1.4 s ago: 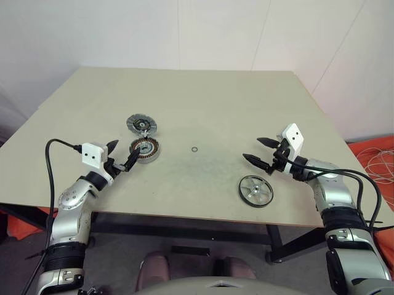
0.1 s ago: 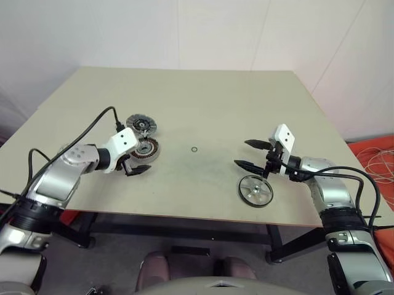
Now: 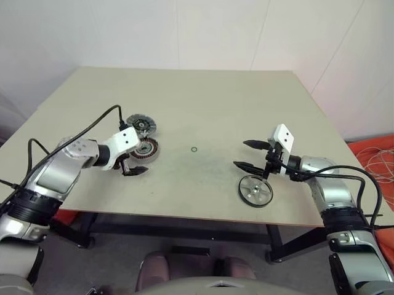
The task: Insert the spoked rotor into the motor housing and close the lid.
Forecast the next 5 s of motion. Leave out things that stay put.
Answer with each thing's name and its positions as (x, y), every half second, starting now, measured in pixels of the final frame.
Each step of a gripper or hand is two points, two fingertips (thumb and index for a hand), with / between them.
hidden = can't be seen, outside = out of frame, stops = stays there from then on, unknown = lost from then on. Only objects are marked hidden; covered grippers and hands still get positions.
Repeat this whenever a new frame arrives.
motor housing with attached lid: (143, 140) (143, 141) (143, 143) (142, 141) (143, 142) (156, 150) (169, 157) (173, 162) stops
left gripper: (135, 147)/(148, 168) (138, 145)/(145, 166) (141, 142)/(141, 164) (143, 140)/(140, 162) (143, 140)/(140, 162) (157, 149)/(154, 171) (171, 158)/(168, 180) (175, 161)/(170, 190) (173, 164)/(170, 200) (164, 163)/(170, 191) (130, 156)/(145, 174)
right gripper: (243, 142)/(233, 162) (243, 141)/(233, 162) (243, 140)/(233, 161) (243, 139)/(233, 160) (243, 138)/(233, 159) (243, 138)/(234, 159) (244, 138)/(234, 159) (244, 140)/(234, 160) (244, 136)/(233, 155) (232, 132)/(220, 150) (213, 135)/(201, 150)

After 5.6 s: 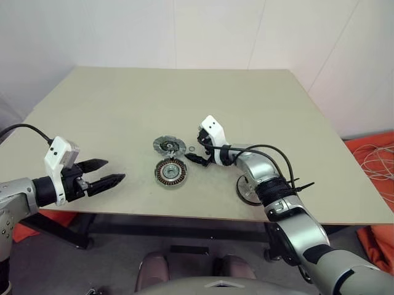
small metal washer: (191, 149) (191, 149) (191, 149) (188, 147) (182, 141) stops
left gripper: (108, 162)/(126, 175) (111, 166)/(129, 179) (110, 164)/(129, 178) (109, 160)/(128, 174) (109, 156)/(128, 170) stops
right gripper: (198, 138)/(184, 155) (198, 138)/(185, 155) (197, 138)/(185, 154) (195, 140)/(185, 153) (191, 147)/(189, 149) (192, 145)/(189, 149) (196, 136)/(188, 145) (200, 127)/(187, 141) (198, 125)/(184, 141) (195, 130)/(183, 146) (193, 133)/(183, 150)

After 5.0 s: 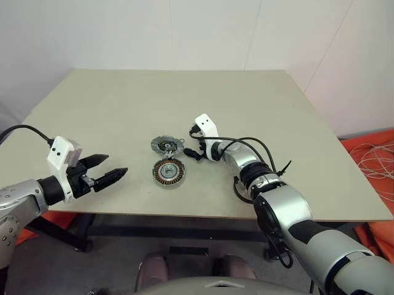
small metal washer: (182, 141) (182, 141) (182, 141) (185, 142) (191, 145) (193, 146) (193, 146) (191, 146) (209, 139) (208, 154) (187, 166)
left gripper: (109, 155)/(128, 168) (109, 155)/(128, 167) (109, 154)/(128, 167) (109, 154)/(128, 166) (109, 153)/(128, 166) (109, 152)/(128, 165) (108, 154)/(127, 167) (108, 152)/(127, 165) (111, 154)/(129, 168) (114, 158)/(130, 175) (114, 163)/(129, 184)
right gripper: (193, 133)/(183, 150) (196, 132)/(184, 149) (201, 131)/(188, 147) (203, 131)/(189, 148) (201, 133)/(187, 150) (198, 136)/(184, 152) (196, 135)/(183, 151) (190, 144)/(188, 147) (208, 137)/(206, 140) (207, 151)/(205, 156) (187, 162)/(185, 168)
human hand: outside outside (195, 121)/(190, 119) (186, 138)/(181, 135) outside outside outside outside outside outside outside

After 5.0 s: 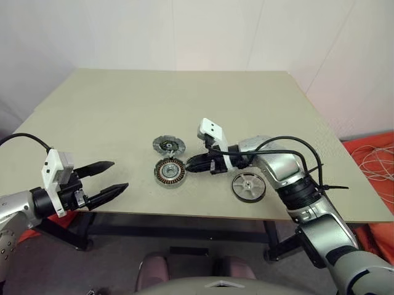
small metal washer: (187, 166) (171, 165) (168, 168) (168, 170) (169, 170) (169, 170) (169, 170) hidden (169, 170) stops
left gripper: (114, 163)/(129, 184) (114, 173)/(127, 195) (114, 171)/(128, 194) (116, 171)/(129, 192) (116, 171)/(130, 193) (117, 171)/(130, 193) (116, 171)/(130, 193) (114, 171)/(129, 192) stops
right gripper: (187, 162)/(185, 168) (172, 162)/(169, 166) (168, 165)/(166, 170) (168, 167)/(166, 171) (167, 163)/(164, 173) (166, 158)/(161, 175) (163, 158)/(158, 173) (159, 163)/(158, 167) (167, 165)/(166, 168) (169, 168)/(167, 171) (173, 158)/(172, 161)

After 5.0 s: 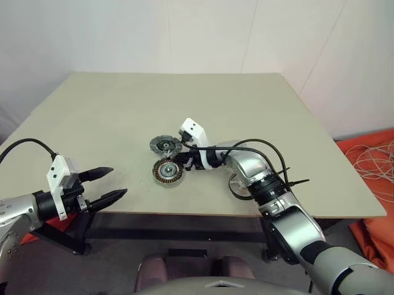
right gripper: (173, 158)/(172, 161) (163, 160)/(162, 163) (168, 168)/(167, 171) (163, 159)/(162, 162) (166, 167)/(164, 170) (165, 159)/(164, 162) (167, 167)/(166, 170) (158, 159)/(157, 162) (165, 165)/(164, 168) (215, 158)/(215, 160) (258, 153)/(258, 155)

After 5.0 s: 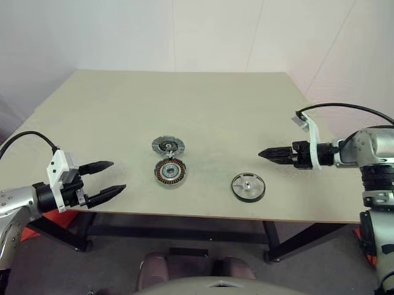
spoked metal rotor: (248, 187) (249, 188) (249, 188) (243, 182) (205, 163) (175, 157) (167, 163) (167, 164) stops
right gripper: (258, 153)/(258, 155) (270, 179)/(278, 189) (256, 183)/(263, 195) (252, 177)/(256, 182) (215, 158)/(218, 162) (185, 152)/(189, 157) (175, 157)/(180, 162) (174, 158)/(179, 164) (172, 159)/(178, 165) (174, 159)/(180, 164) (175, 160)/(180, 166)

